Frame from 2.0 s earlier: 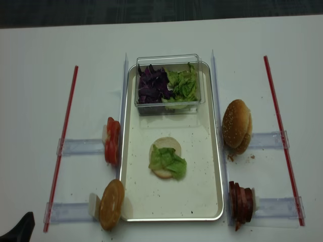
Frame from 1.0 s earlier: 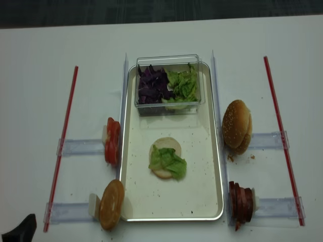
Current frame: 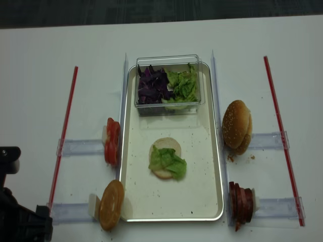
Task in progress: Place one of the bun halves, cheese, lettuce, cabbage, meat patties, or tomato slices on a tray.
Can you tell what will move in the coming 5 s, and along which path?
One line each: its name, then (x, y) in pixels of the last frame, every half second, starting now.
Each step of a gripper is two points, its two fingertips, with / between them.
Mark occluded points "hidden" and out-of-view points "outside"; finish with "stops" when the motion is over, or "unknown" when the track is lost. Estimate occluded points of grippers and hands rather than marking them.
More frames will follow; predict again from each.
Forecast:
black gripper: (4, 239)/(48, 237) (9, 225)/(52, 219) (25, 151)/(66, 148) (30, 140)/(70, 137) (30, 141)/(70, 136) (31, 144)/(71, 132) (38, 143)/(77, 128) (63, 138)/(102, 130) (88, 145)/(126, 144) (96, 145)/(134, 146) (100, 144)/(138, 145)

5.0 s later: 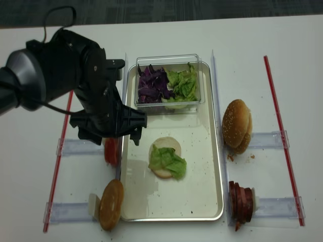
red tomato slice: (115, 143) (115, 143) (115, 143) (116, 144) (117, 145) (117, 143) (116, 138) (116, 134) (120, 133) (129, 134) (161, 137)
black gripper: (100, 145)/(137, 146) (106, 134)/(143, 134) (110, 144)/(146, 145) (112, 145)/(141, 147) (113, 144)/(126, 146) (114, 142)/(120, 143) (114, 135)/(119, 137) (114, 131)/(120, 132) (119, 130)/(124, 132) (130, 133)/(134, 134) (162, 138)/(167, 135)

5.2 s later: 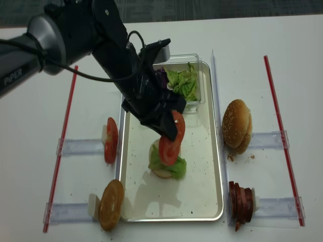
red tomato slice: (172, 138) (172, 143) (172, 148) (172, 152) (172, 150) (168, 152) (165, 154) (162, 156) stops
black gripper: (173, 140)/(178, 135) (173, 144)/(178, 139) (173, 148)/(178, 144) (173, 152)/(178, 147) (173, 151)/(178, 146) (164, 150)/(178, 149) (155, 150)/(179, 152) (148, 150)/(179, 155) (146, 148)/(178, 155) (151, 131)/(183, 137) (138, 114)/(171, 123)

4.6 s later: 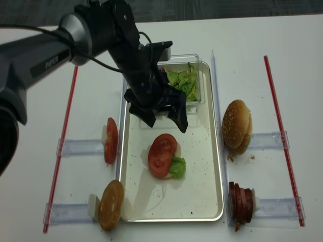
black gripper: (152, 127)/(184, 133) (135, 110)/(167, 121) (119, 97)/(152, 111) (105, 92)/(140, 104) (60, 84)/(96, 89) (38, 87)/(76, 88) (27, 125)/(68, 126) (10, 187)/(56, 186) (3, 217)/(49, 212) (13, 215)/(36, 212) (21, 210)/(25, 210)

